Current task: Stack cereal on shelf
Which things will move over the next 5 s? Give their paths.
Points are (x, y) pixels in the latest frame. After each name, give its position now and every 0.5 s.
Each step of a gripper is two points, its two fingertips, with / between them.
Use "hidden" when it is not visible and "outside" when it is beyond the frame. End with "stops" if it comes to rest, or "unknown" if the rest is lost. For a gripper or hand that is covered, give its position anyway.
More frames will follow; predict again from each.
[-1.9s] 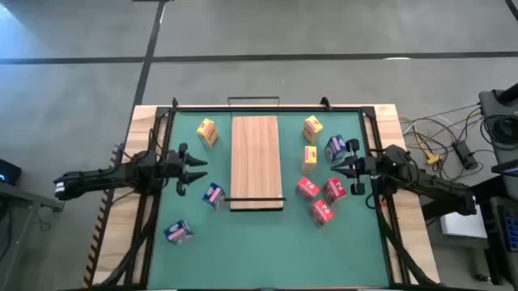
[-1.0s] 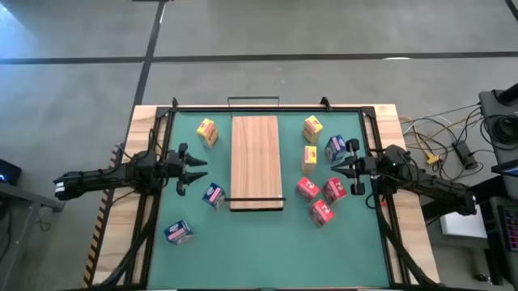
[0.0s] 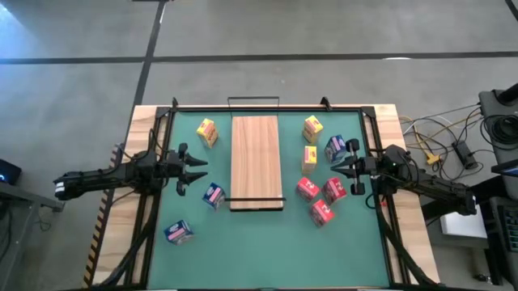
robot's left gripper: (208, 164)/(207, 173) (208, 164)/(207, 172) (200, 154)/(198, 161) (201, 155)/(199, 162) (188, 131)/(189, 136) (193, 129)/(195, 137) (195, 126)/(199, 133) stops
robot's right gripper: (327, 170)/(327, 170) (327, 170)/(327, 170) (327, 170)/(327, 170) (328, 169)/(328, 169) (333, 163)/(333, 163) (329, 148)/(329, 148) (308, 143)/(308, 143) (312, 149)/(312, 149) (315, 164)/(315, 164) (303, 173)/(303, 173) (308, 184)/(308, 184)

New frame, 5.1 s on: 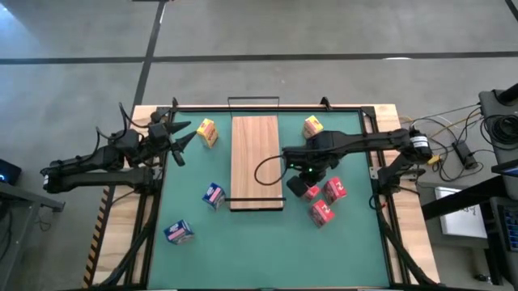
red cereal box: (307, 191) (307, 191) (307, 191) (307, 191) (307, 191) (307, 191) (304, 185) (291, 164) (266, 139) (252, 129) (249, 129)
robot's right gripper: (308, 185)/(308, 185) (305, 192)/(313, 183) (306, 192)/(314, 181) (304, 194)/(311, 184) (304, 194)/(310, 186) (304, 192)/(310, 186) (301, 189)/(308, 183) (289, 163)/(297, 159) (267, 134)/(274, 130) (249, 124)/(256, 120) (249, 129)/(255, 125)

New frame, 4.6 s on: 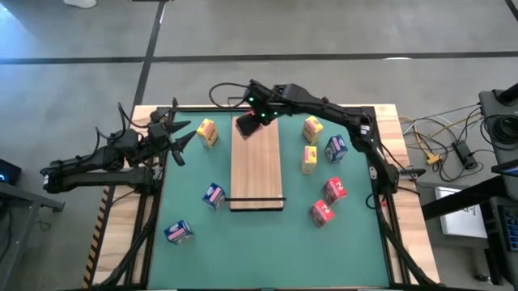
red cereal box: (249, 127) (249, 129) (248, 131) (248, 132) (248, 133) (248, 133) (248, 133) (247, 132) (244, 132) (237, 130) (222, 141)
yellow cereal box: (207, 133) (207, 133) (207, 133) (207, 133) (207, 133) (207, 133) (207, 133) (207, 133) (207, 133) (207, 133) (193, 133)
robot's right gripper: (249, 125)/(256, 122) (249, 129)/(255, 125) (248, 129)/(254, 124) (247, 130)/(255, 125) (247, 126)/(257, 120) (263, 136)/(266, 131) (253, 146)/(253, 146) (246, 138)/(246, 138) (244, 136)/(244, 136) (243, 136)/(243, 136) (224, 128)/(224, 128)

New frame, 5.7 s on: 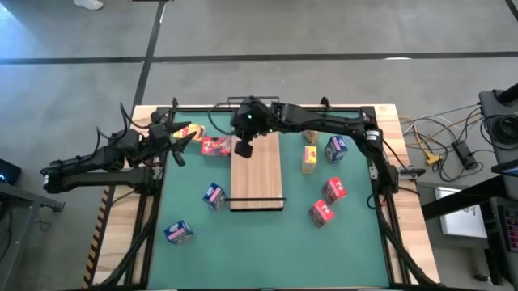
robot's left gripper: (193, 123)/(198, 131) (197, 125)/(201, 133) (208, 135)/(213, 143) (203, 139)/(207, 149) (199, 134)/(205, 151) (209, 133)/(212, 151) (210, 131)/(212, 149) (209, 134)/(211, 151) stops
robot's right gripper: (234, 134)/(234, 134) (255, 160)/(255, 160) (279, 177)/(279, 177) (291, 175)/(291, 175) stops

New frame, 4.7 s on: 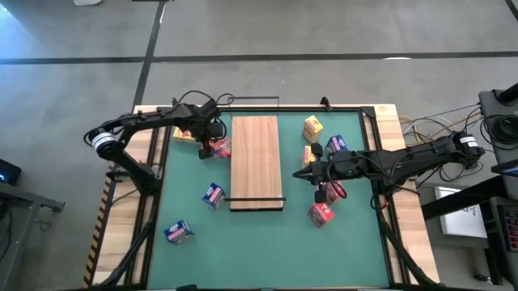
red cereal box: (216, 148) (216, 148) (216, 148) (216, 149) (216, 149) (215, 149) (217, 147) (221, 142) (224, 138) (233, 141) (236, 147)
robot's left gripper: (211, 138)/(213, 153) (211, 138)/(213, 154) (211, 135)/(213, 151) (209, 138)/(211, 153) (211, 141)/(212, 156) (210, 141)/(211, 155) (209, 139)/(211, 152) (211, 128)/(214, 142) (213, 129)/(220, 142) (223, 135)/(231, 148) (227, 139)/(233, 153)
robot's right gripper: (292, 176)/(292, 176) (292, 176)/(292, 176) (292, 176)/(292, 176) (293, 176)/(293, 176) (293, 176)/(293, 176) (293, 176)/(293, 176) (293, 176)/(293, 176) (293, 176)/(293, 176) (302, 174)/(302, 174) (307, 172)/(307, 172) (307, 173)/(307, 173)

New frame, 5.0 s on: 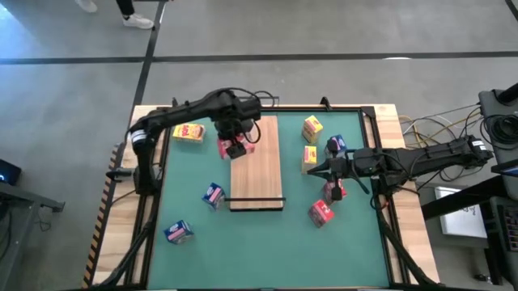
red cereal box: (236, 147) (239, 154) (241, 155) (243, 156) stops
robot's left gripper: (227, 139)/(233, 153) (230, 146)/(236, 160) (239, 143)/(244, 159) (245, 133)/(250, 151) (231, 137)/(237, 155) (217, 145)/(222, 158) (220, 154)/(220, 156) (228, 159)/(228, 159) (222, 157)/(222, 157) (222, 154)/(222, 154) (229, 155)/(229, 155)
robot's right gripper: (307, 173)/(307, 173) (307, 173)/(307, 173) (307, 173)/(307, 173) (307, 173)/(307, 173) (300, 167)/(300, 167) (287, 142)/(287, 142) (268, 132)/(268, 132) (265, 135)/(265, 135) stops

